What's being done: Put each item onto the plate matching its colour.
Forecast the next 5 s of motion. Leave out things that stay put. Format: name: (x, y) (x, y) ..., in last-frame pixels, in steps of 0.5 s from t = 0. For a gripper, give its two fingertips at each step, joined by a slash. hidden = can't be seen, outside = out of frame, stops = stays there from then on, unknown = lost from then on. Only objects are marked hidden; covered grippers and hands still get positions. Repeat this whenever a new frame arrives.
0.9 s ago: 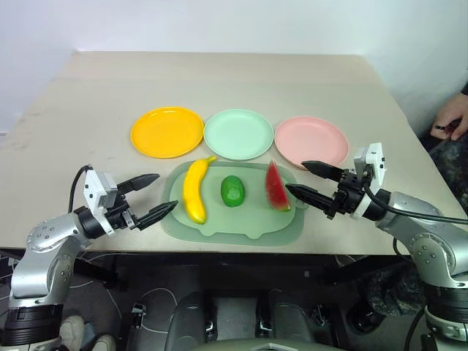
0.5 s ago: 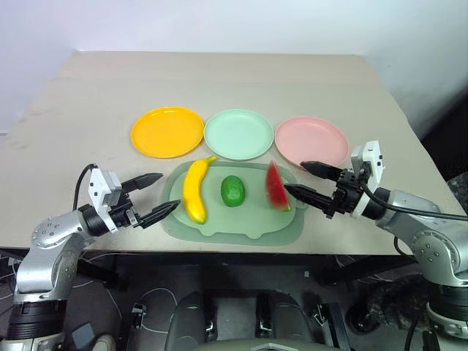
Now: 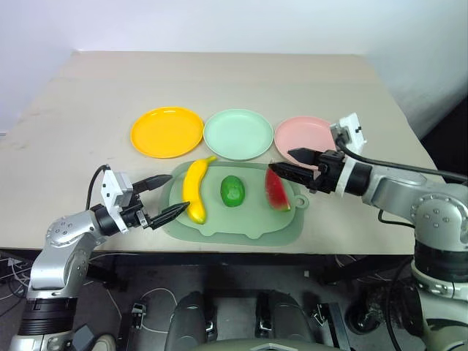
red watermelon slice: (276, 189) (276, 189) (283, 190) (288, 180) (296, 152) (297, 138) stops
green lime: (233, 191) (233, 191) (233, 191) (231, 191) (228, 191) (227, 192) (227, 192) (227, 192) (227, 192) (228, 170) (229, 142)
left gripper: (173, 176)/(190, 203) (180, 174)/(197, 202) (187, 174)/(203, 202) (186, 173)/(203, 200) (181, 176)/(199, 203) (177, 177)/(197, 204) (172, 168)/(192, 195) (169, 165)/(188, 192) (163, 162)/(183, 188) stops
right gripper: (268, 165)/(287, 151) (259, 181)/(279, 174) (269, 190)/(287, 180) (276, 185)/(293, 174) (285, 156)/(301, 147) (284, 141)/(305, 132) (286, 130)/(308, 117) (248, 164)/(268, 151) (222, 185)/(243, 175) (218, 172)/(239, 162) (217, 146)/(238, 136)

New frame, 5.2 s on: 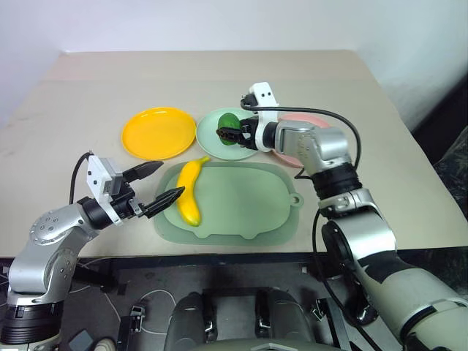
green lime: (229, 129) (234, 135) (236, 137) (239, 138) (243, 139) stops
yellow banana: (188, 191) (188, 191) (188, 191) (190, 190) (194, 189) (194, 189) (193, 185) (186, 162) (174, 129) (167, 123) (167, 127)
left gripper: (164, 162)/(185, 187) (164, 164)/(186, 188) (159, 163)/(184, 185) (155, 159)/(185, 176) (158, 160)/(191, 169) (171, 176)/(204, 180) (179, 181)/(207, 184) (173, 158)/(193, 160) (160, 125)/(178, 126) (160, 129)/(179, 134) (171, 149)/(191, 162)
right gripper: (216, 132)/(237, 124) (215, 129)/(236, 118) (217, 136)/(239, 121) (233, 163)/(251, 141) (249, 189)/(264, 160) (245, 189)/(262, 158) (244, 177)/(263, 148) (243, 177)/(263, 149) (241, 177)/(260, 149) (244, 175)/(263, 148) (250, 173)/(270, 148)

